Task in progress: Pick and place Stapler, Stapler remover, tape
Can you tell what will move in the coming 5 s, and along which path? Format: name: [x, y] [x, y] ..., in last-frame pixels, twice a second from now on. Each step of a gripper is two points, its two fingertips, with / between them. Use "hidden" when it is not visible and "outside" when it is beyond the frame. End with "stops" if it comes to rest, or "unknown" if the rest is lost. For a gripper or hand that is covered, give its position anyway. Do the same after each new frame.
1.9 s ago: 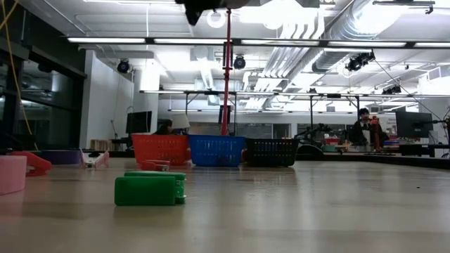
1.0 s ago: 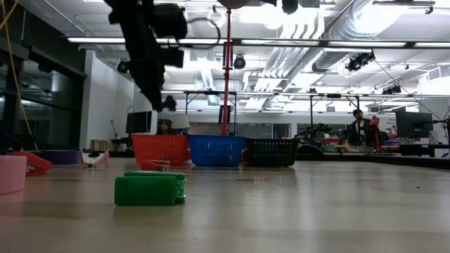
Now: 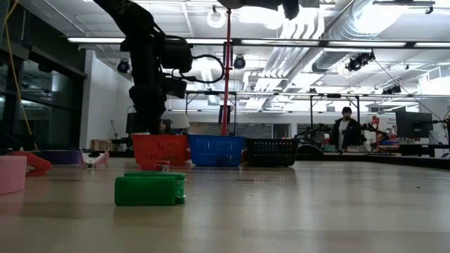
purple tape roll: [60, 157] [60, 157] [60, 157] [60, 157] [60, 157] [60, 157] [60, 157] [62, 157] [97, 116] [137, 44] hidden
robot's left gripper: [156, 136]/[154, 135] [163, 103]/[159, 100] [139, 87]/[132, 85] [97, 103]/[89, 102] [69, 133]/[61, 135] [66, 142]/[61, 145] [65, 153]/[59, 158] [60, 159]/[59, 159] [91, 132]/[90, 131] [142, 33]/[141, 31] outside
robot's right gripper: outside outside/[254, 6] [263, 4]/[269, 21] outside/[271, 17] outside/[271, 17] [264, 1]/[271, 18] [264, 0]/[271, 18] outside/[271, 17] outside/[271, 18] [260, 6]/[267, 22] outside

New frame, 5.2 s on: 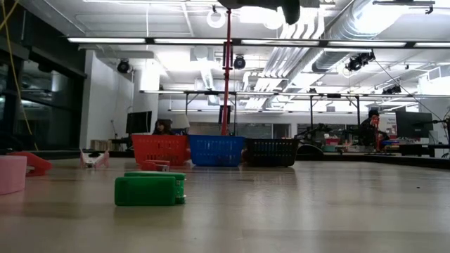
purple tape roll: hidden hidden hidden hidden hidden hidden hidden hidden [226, 4] [254, 67] [268, 103]
robot's left gripper: outside outside outside outside outside outside outside outside outside [191, 18]/[191, 11] [186, 27]/[185, 21]
robot's right gripper: outside outside outside outside outside outside outside outside [232, 3]/[232, 3] [279, 85]/[279, 85] [277, 108]/[277, 108]

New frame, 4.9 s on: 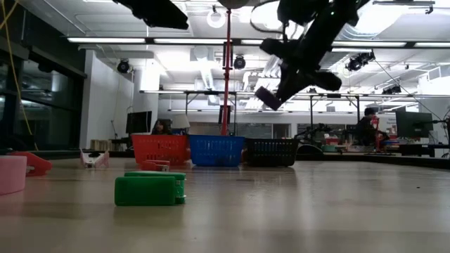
purple tape roll: [268, 98] [270, 119] [268, 135] hidden hidden hidden hidden hidden hidden hidden hidden
small red stapler: [155, 167] [155, 167] [155, 167] [155, 167] [155, 167] [155, 167] [155, 167] [155, 167] [155, 167] [155, 167] [185, 128]
robot's left gripper: [187, 26]/[185, 20] [185, 28]/[184, 23] [183, 32]/[181, 27] [183, 32]/[181, 27] [157, 41]/[149, 34] [155, 63]/[138, 58] [157, 104]/[125, 106] [167, 141]/[133, 146] [165, 166]/[131, 172] [159, 166]/[147, 168] [182, 134]/[177, 134]
robot's right gripper: [278, 101]/[278, 101] [281, 125]/[281, 125] [278, 138]/[278, 138] [274, 137]/[283, 140] [269, 114]/[281, 120] [269, 76]/[279, 84] [271, 67]/[280, 76] [282, 33]/[290, 45] [289, 18]/[296, 31] stops

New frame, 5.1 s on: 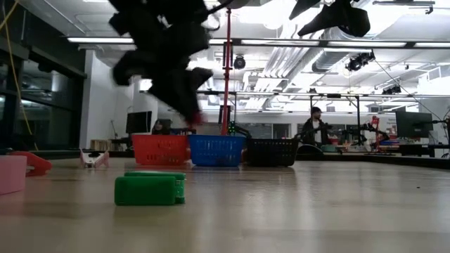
small red stapler: [193, 118] [201, 123] [208, 127] [213, 129] hidden hidden hidden hidden hidden hidden hidden
robot's left gripper: [196, 118]/[192, 119] [212, 107]/[211, 108] [210, 123]/[210, 123] [211, 128]/[211, 128] [207, 131]/[207, 130] [153, 111]/[143, 107] [114, 77]/[101, 72] [76, 58]/[57, 51] [18, 57]/outside outside [19, 134]/[8, 132]
robot's right gripper: [289, 20]/[297, 33] [289, 20]/[297, 33] [289, 22]/[297, 33] [289, 22]/[297, 33] [289, 22]/[297, 33] [290, 20]/[297, 33] [290, 19]/[297, 31] [299, 4]/[305, 19] outside/[316, 5] outside outside

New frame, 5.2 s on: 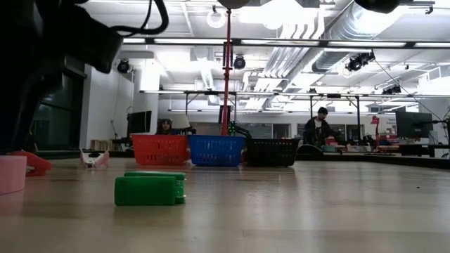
pink tape roll: [8, 174] [8, 174] [5, 174] [25, 138] hidden hidden hidden hidden hidden hidden [275, 93]
robot's left gripper: [17, 146]/[3, 146] [9, 154]/outside outside [29, 151]/[25, 151] outside outside outside outside outside outside [150, 1]/[145, 10]
robot's right gripper: outside outside outside outside outside outside outside outside outside [254, 21]/[254, 23] [261, 91]/[262, 92]

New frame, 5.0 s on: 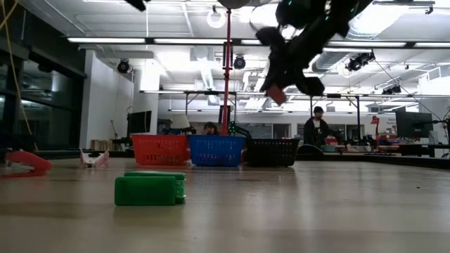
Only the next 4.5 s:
pink tape roll: [275, 93] [265, 107] [272, 117] [269, 123] [266, 123] [264, 127] [265, 130] [268, 130] [266, 134] [266, 136]
robot's left gripper: [150, 1]/[145, 10] [146, 29]/[138, 42] [146, 29]/[138, 41] [146, 29]/[138, 41] [145, 30]/[136, 42] [144, 32]/[135, 43] [144, 32]/[135, 43] [144, 33]/[134, 44] [143, 32]/[133, 43] [137, 37]/[127, 46]
robot's right gripper: [261, 91]/[262, 92] [251, 109]/[252, 110] [269, 125]/[270, 126] [258, 128]/[259, 129] [254, 128]/[256, 129] [251, 128]/[258, 129] [261, 129]/[270, 130] [261, 129]/[270, 130] [259, 127]/[272, 129] [256, 100]/[269, 104]

